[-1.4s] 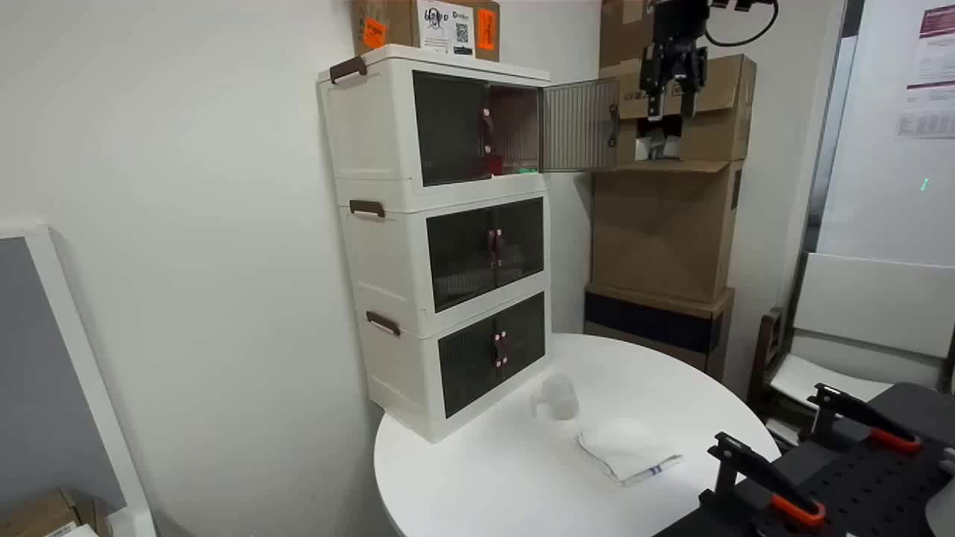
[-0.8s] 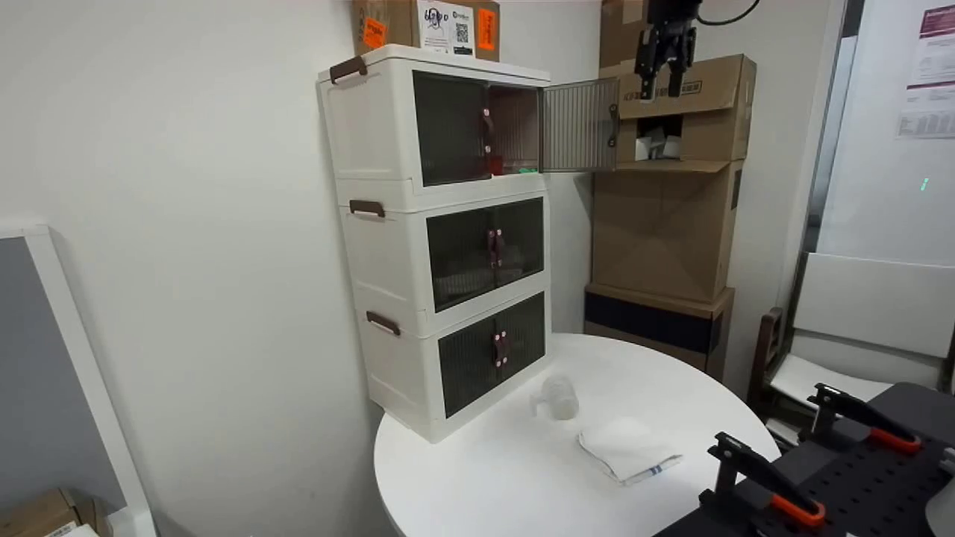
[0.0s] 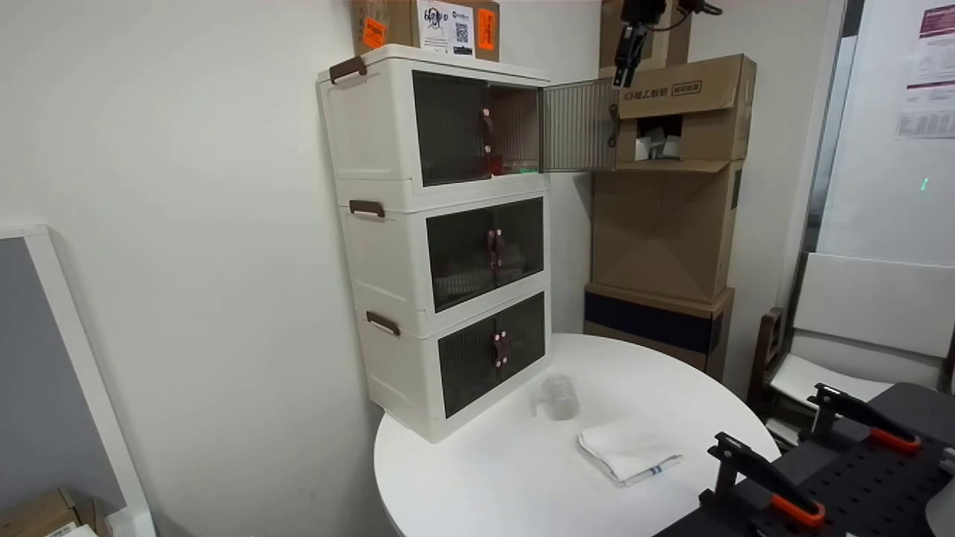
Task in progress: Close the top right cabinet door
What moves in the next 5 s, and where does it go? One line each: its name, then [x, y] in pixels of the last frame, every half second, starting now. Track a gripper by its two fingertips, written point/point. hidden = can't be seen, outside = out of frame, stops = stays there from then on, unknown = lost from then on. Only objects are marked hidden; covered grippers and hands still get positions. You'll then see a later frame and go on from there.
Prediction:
dark translucent cabinet door: [580, 125] [580, 125] [579, 125] [578, 125] [565, 125] [552, 125] [543, 125] [543, 125] [533, 127] [516, 130] [516, 130]
black robot gripper: [615, 88]/[625, 88] [604, 90]/[614, 90] [593, 91]/[602, 92] [583, 91]/[591, 92] [578, 70]/[588, 66] [572, 48]/[584, 40] [576, 41]/[589, 29] [582, 91]/[591, 86] [539, 127]/[545, 119] [503, 128]/[519, 119] [498, 124]/[522, 118]

